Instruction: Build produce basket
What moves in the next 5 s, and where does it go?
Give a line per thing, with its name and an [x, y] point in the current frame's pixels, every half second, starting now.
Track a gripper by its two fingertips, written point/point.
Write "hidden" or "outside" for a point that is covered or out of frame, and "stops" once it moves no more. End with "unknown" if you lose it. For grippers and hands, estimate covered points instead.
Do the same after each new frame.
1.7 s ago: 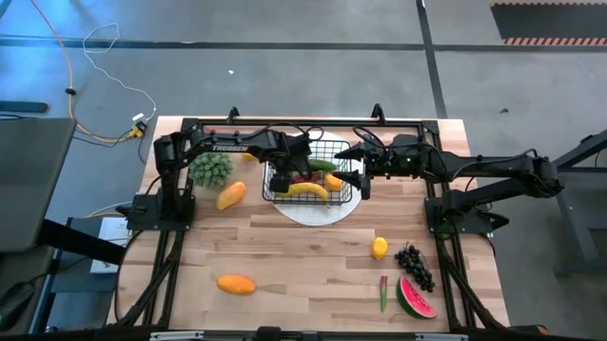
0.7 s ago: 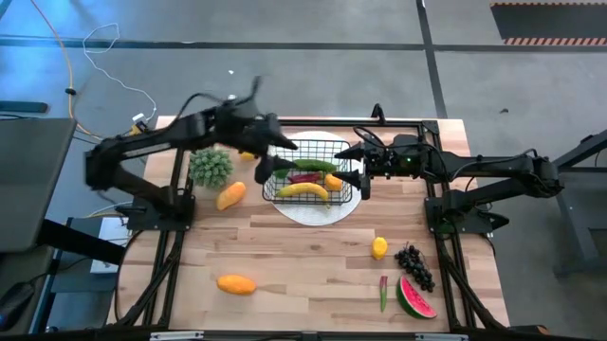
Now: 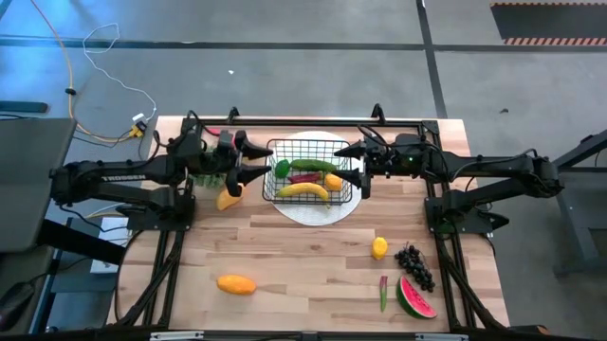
robot's right gripper: [332, 171]/[334, 155] [331, 169]/[334, 159] [366, 238]/[377, 234] [374, 241]/[391, 241] [365, 253]/[382, 253] [369, 253]/[384, 250] [367, 242]/[379, 234] [379, 264]/[388, 251] [382, 267]/[391, 253] [383, 267]/[391, 255] [388, 261]/[393, 253]

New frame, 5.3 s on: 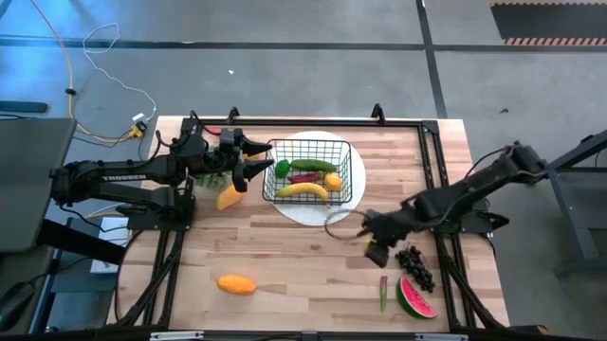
yellow lemon: [372, 243] [328, 171] [327, 164] [324, 156] [293, 157] hidden hidden [285, 176] [283, 180] [282, 183] [282, 185]
robot's left gripper: [272, 147]/[274, 161] [270, 149]/[268, 163] [265, 151]/[262, 168] stops
robot's right gripper: [366, 254]/[369, 247] [319, 179]/[320, 171] [318, 167]/[319, 159] [314, 162]/[316, 155] [286, 163]/[291, 156] [282, 175]/[289, 172] [281, 176]/[289, 173] [280, 178]/[287, 175] [277, 182]/[287, 178] [276, 177]/[288, 171] [305, 167]/[313, 153]

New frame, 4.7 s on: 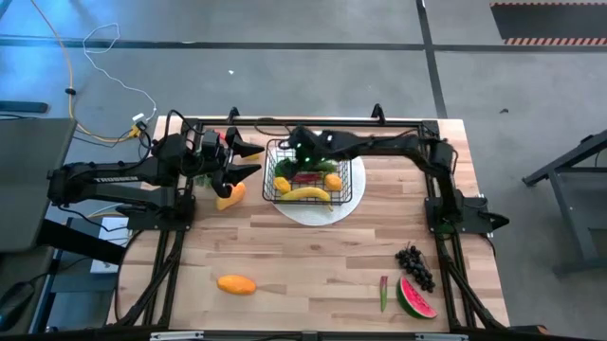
orange papaya: [236, 284] [236, 284] [236, 284] [236, 284] [236, 284] [236, 284] [236, 284] [236, 284] [236, 284] [236, 284] [237, 266]
robot's left gripper: [264, 149]/[261, 166] [264, 149]/[261, 165] [265, 150]/[263, 166] [265, 151]/[263, 166] [265, 150]/[263, 167] [254, 206]/[251, 221] [224, 263]/[220, 280] [232, 275]/[229, 298] [238, 271]/[234, 293] [238, 271]/[233, 293] [236, 271]/[232, 284]
robot's right gripper: [283, 169]/[294, 160] [313, 171]/[322, 157] [343, 156]/[347, 147] [345, 158]/[348, 146] [344, 169]/[346, 151] [343, 169]/[347, 151] [343, 171]/[347, 154] stops

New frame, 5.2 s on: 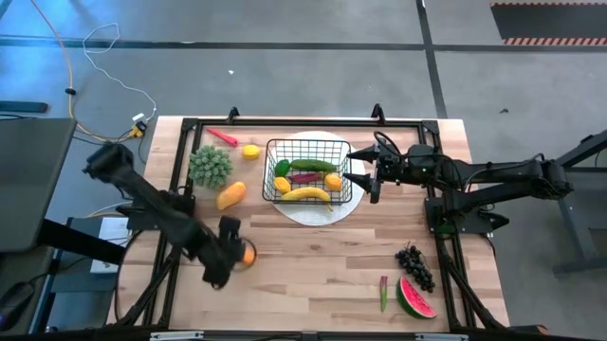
orange papaya: [238, 254] [249, 155] [249, 159] [250, 160] [266, 156] [296, 159] [312, 166] [307, 170] stops
robot's left gripper: [240, 247]/[236, 261] [259, 152]/[261, 167] [259, 156]/[258, 168] [260, 159]/[259, 171] [268, 156]/[270, 167] [307, 148]/[312, 161] [304, 159]/[307, 171] [303, 166]/[306, 178] [303, 163]/[307, 180] [299, 157]/[303, 177] [294, 161]/[292, 182]

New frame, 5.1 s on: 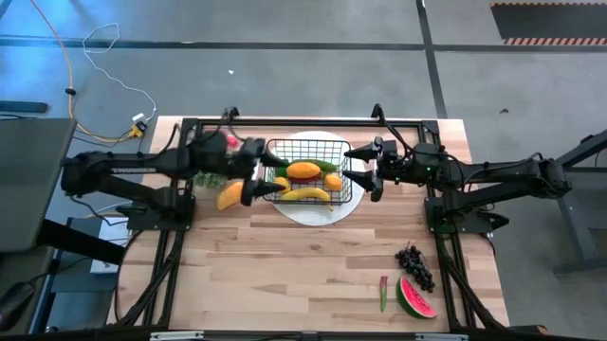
yellow-orange mango: [231, 195] [231, 195] [231, 195] [231, 195] [231, 195] [231, 195] [231, 195] [233, 194] [235, 193] [243, 190] [254, 187]
robot's left gripper: [289, 166]/[286, 187] [270, 160]/[270, 180] [270, 158]/[270, 181] [270, 158]/[270, 181] [257, 158]/[263, 178] [214, 191]/[230, 203] [215, 192]/[231, 205] [221, 192]/[236, 206] [225, 194]/[237, 205] [227, 195]/[235, 204] [238, 220]/[240, 230]

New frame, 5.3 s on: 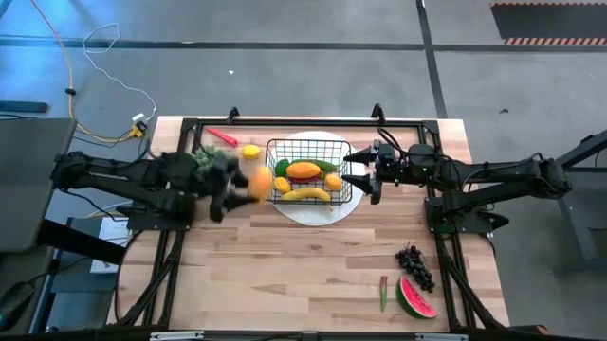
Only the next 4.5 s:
yellow-orange mango: [260, 185] [265, 171] [269, 158] [274, 144] [302, 165] [311, 176] stops
robot's left gripper: [262, 188]/[259, 200] [266, 149]/[266, 164] [269, 154]/[269, 169] [275, 146]/[278, 159] [300, 163]/[303, 175] [306, 176]/[308, 188] [305, 176]/[307, 188] [307, 174]/[310, 189] [304, 164]/[308, 185] [289, 148]/[289, 172]

